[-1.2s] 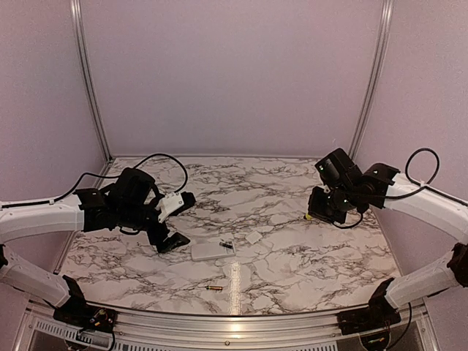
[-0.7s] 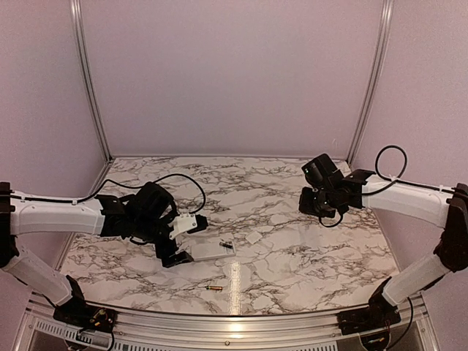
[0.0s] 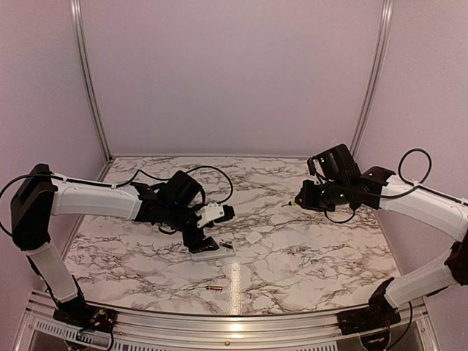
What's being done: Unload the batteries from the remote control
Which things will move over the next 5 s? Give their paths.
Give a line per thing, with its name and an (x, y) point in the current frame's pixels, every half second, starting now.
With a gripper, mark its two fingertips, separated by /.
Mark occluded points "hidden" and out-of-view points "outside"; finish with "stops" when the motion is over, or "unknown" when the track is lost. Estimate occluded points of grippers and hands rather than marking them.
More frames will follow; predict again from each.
yellow-handled screwdriver: (296, 202) (255, 233) (242, 236) (243, 239) (242, 237) (238, 232) (236, 228) (236, 225) (235, 220) (220, 221) (213, 222)
small dark battery: (226, 245) (226, 245) (226, 245) (226, 245) (226, 244) (223, 241) hidden hidden hidden (201, 224) hidden
robot's left gripper: (213, 227)/(217, 249) (197, 244)/(203, 265) (199, 242)/(206, 264) (202, 236)/(207, 261) (202, 241)/(206, 262) (203, 245)/(207, 263) (204, 247)/(207, 262) (204, 247)/(208, 263) (200, 224)/(207, 247) (205, 215)/(208, 237) (213, 228)/(213, 232)
robot's right gripper: (296, 200)/(300, 201) (253, 231)/(256, 231) (241, 233)/(245, 233) (243, 238)/(247, 238) (241, 236)/(244, 235) (241, 229)/(245, 229) (234, 229)/(237, 229) (234, 229)/(237, 228) (237, 220)/(241, 220) (219, 224)/(223, 225) (211, 224)/(214, 224)

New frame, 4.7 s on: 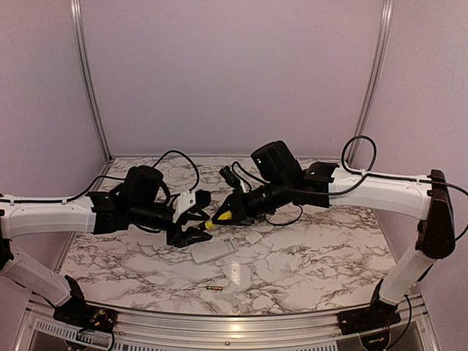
yellow-handled screwdriver: (214, 222) (212, 223) (209, 199) (222, 163) (215, 176) (216, 180) (218, 185) stops
robot's left gripper: (209, 219)/(211, 238) (212, 229)/(213, 233) (206, 203)/(208, 207) (219, 167)/(223, 168) (215, 172)/(219, 172) (212, 178)/(216, 178) (211, 185)/(217, 184) (206, 188)/(220, 187) (182, 138)/(208, 137) (125, 136)/(155, 138) (84, 160)/(114, 162)
robot's right gripper: (213, 221)/(216, 222) (211, 223)/(214, 224) (241, 193)/(259, 198) (282, 205)/(300, 213) (290, 209)/(307, 218) (279, 206)/(298, 213) (280, 206)/(299, 212) (284, 200)/(305, 207) (280, 173)/(309, 183) (283, 152)/(313, 163) (310, 140)/(338, 154)

